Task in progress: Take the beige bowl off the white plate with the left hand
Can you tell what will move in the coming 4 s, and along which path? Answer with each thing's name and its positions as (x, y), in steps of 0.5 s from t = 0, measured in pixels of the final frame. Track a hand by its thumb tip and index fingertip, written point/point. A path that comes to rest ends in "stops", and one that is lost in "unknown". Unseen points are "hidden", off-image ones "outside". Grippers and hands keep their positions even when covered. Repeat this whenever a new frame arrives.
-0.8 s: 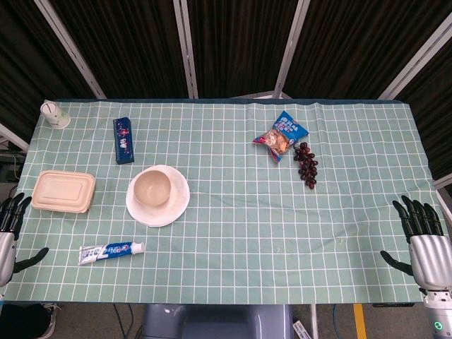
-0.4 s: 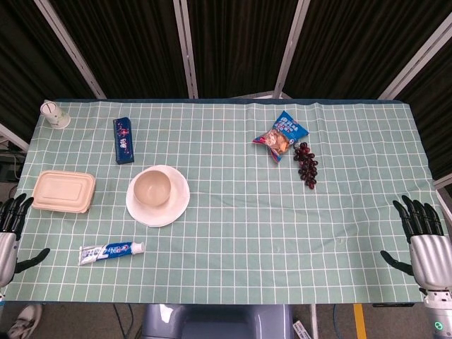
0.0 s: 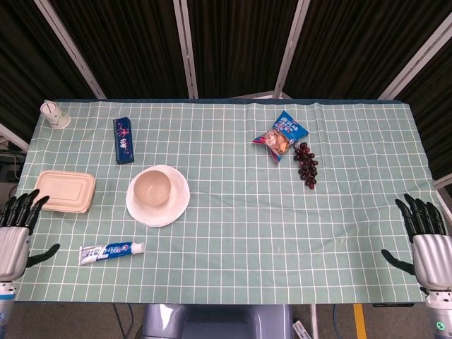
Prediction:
beige bowl: (152, 188) (152, 188) (152, 188) (153, 187) (156, 189) (178, 225) (186, 243) stops
left robot hand: (59, 246)/(48, 197) (106, 224)/(105, 196) (133, 210)/(136, 195) (143, 206)/(145, 198) (148, 208)/(149, 203) (164, 241)/(167, 236) (171, 256)/(174, 251) (166, 261)/(186, 232) (108, 242)/(112, 198)
right robot hand: (383, 251)/(396, 200) (386, 250)/(403, 199) (389, 250)/(408, 198) (390, 249)/(410, 197) (391, 249)/(412, 196) (389, 250)/(410, 197) (390, 249)/(411, 197) (390, 249)/(411, 197) (388, 249)/(405, 198)

